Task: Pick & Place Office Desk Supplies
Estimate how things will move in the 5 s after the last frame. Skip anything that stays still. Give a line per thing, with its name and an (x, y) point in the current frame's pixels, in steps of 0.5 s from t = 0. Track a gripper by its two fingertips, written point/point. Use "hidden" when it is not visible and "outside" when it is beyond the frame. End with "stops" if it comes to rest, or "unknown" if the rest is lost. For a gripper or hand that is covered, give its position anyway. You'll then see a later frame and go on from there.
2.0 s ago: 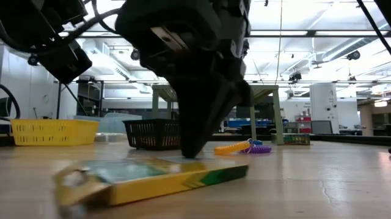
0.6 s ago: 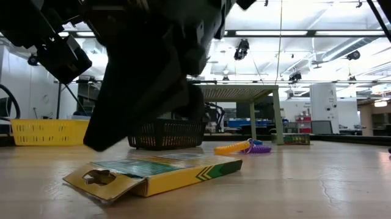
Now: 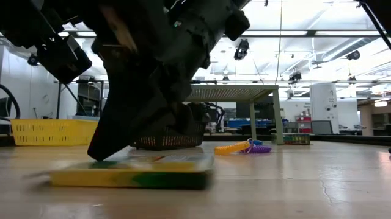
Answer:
thin Crayola 8-crayon box: (128, 172) (86, 175) (86, 176) (87, 176) (120, 166) (135, 160) (139, 158) stops
robot's left gripper: (73, 61)/(49, 36) (73, 61)/(48, 36) (73, 61)/(48, 36) (73, 61)/(48, 36) (81, 64)/(61, 41) (79, 66)/(73, 38) (80, 62)/(73, 33) (79, 62)/(73, 33) (83, 64)/(79, 36) (81, 80)/(81, 55) (89, 115)/(95, 98)
robot's right gripper: (94, 154)/(94, 154) (96, 147)/(96, 147) (76, 112)/(76, 112) (104, 169)/(104, 169) (131, 166)/(131, 166) (147, 159)/(147, 159) (150, 125)/(150, 125) (154, 147)/(154, 147) (164, 164)/(164, 164) (163, 166)/(163, 166) (160, 165)/(160, 165)

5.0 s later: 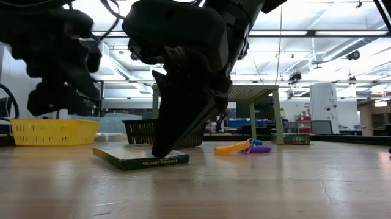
thin Crayola 8-crayon box: (140, 156) (140, 156) (140, 156) (140, 156) (140, 156) (140, 156) (137, 152) (136, 149) (136, 149) (136, 147) (132, 132)
robot's left gripper: (89, 115)/(95, 98) (94, 138)/(102, 122) (97, 154)/(106, 139) (102, 153)/(110, 138) (109, 150)/(117, 133) (116, 157)/(124, 139) (114, 154)/(120, 135) (119, 149)/(124, 132) (119, 146)/(122, 137) (119, 146)/(122, 138) (120, 125)/(121, 116)
robot's right gripper: (160, 165)/(160, 165) (160, 166)/(160, 166) (161, 167)/(161, 167) (163, 170)/(163, 170) (164, 171)/(164, 171) (163, 171)/(163, 171) (162, 171)/(162, 171) (161, 170)/(161, 170) (160, 170)/(160, 170) (159, 140)/(159, 140) (208, 109)/(208, 109)

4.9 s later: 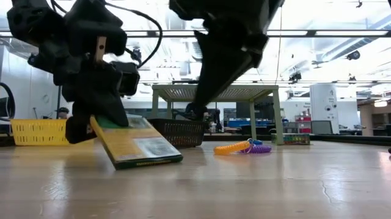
thin Crayola 8-crayon box: (136, 142) (119, 94) (116, 58) (108, 55) (109, 54) (111, 76) (114, 98) (115, 113) (115, 118) (112, 128) (113, 130)
robot's left gripper: (120, 134)/(122, 126) (116, 83)/(116, 74) (112, 51)/(112, 42) (104, 47)/(106, 42) (102, 41)/(106, 38) (98, 65)/(102, 63) (109, 92)/(113, 90) (113, 104)/(117, 103) (112, 104)/(116, 103) (112, 105)/(118, 103) (113, 104)/(120, 102)
robot's right gripper: (199, 107)/(199, 107) (231, 112)/(231, 112) (243, 114)/(243, 114) (256, 127)/(256, 127) (255, 127)/(255, 127) (255, 126)/(255, 126) (254, 126)/(255, 126) (254, 126)/(254, 126) stops

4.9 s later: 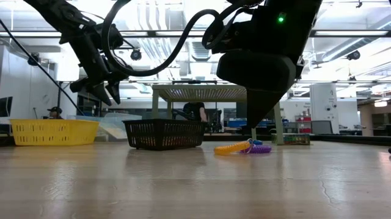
robot's left gripper: (111, 105)/(119, 103) (134, 70)/(139, 65) (129, 9)/outside (118, 17)/(115, 7) (114, 26)/(112, 16) (115, 24)/(113, 13) stops
robot's right gripper: (251, 126)/(251, 126) (251, 126)/(251, 126) (251, 126)/(251, 126) (272, 96)/(272, 96) (295, 55)/(295, 55) (308, 68)/(308, 68) (306, 78)/(306, 78) (309, 97)/(309, 97) (297, 103)/(297, 103) (304, 130)/(304, 130) (299, 132)/(299, 132)

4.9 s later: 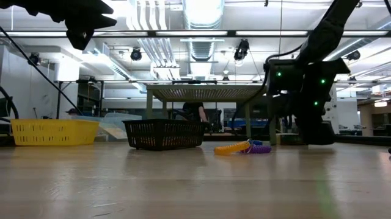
thick yellow and green crayon box: (291, 139) (290, 139) (289, 139) (291, 140) (295, 140) (300, 141) (308, 142) (316, 144) (316, 144) (307, 145) (306, 150)
robot's right gripper: (300, 135)/(300, 135) (290, 121)/(290, 121) (284, 125)/(284, 125) (291, 138)/(291, 138) (290, 136)/(290, 136) (299, 136)/(299, 136) (316, 133)/(316, 133) (296, 99)/(296, 99) (304, 115)/(304, 115) (320, 143)/(320, 143) (338, 151)/(338, 151)

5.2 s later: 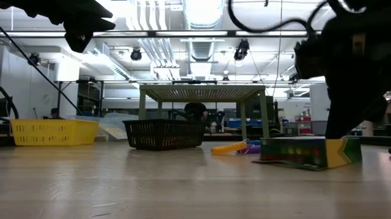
thick yellow and green crayon box: (310, 153) (177, 171) (70, 169) (73, 154) (87, 150) stops
robot's left gripper: (115, 25)/(112, 15) (115, 26)/(112, 15) (115, 26)/(112, 15) (114, 28)/(112, 18) (114, 28)/(112, 17) (112, 25)/(107, 16) (87, 17)/(73, 7) (61, 72)/(39, 76) (58, 120)/(34, 128) (62, 123)/(40, 134) (60, 138)/(38, 149)
robot's right gripper: (343, 159)/(343, 159) (279, 174)/(279, 174) (92, 144)/(92, 144) (97, 139)/(97, 139) (110, 133)/(110, 133) (143, 82)/(143, 82) (232, 75)/(232, 75) (260, 80)/(260, 80) stops

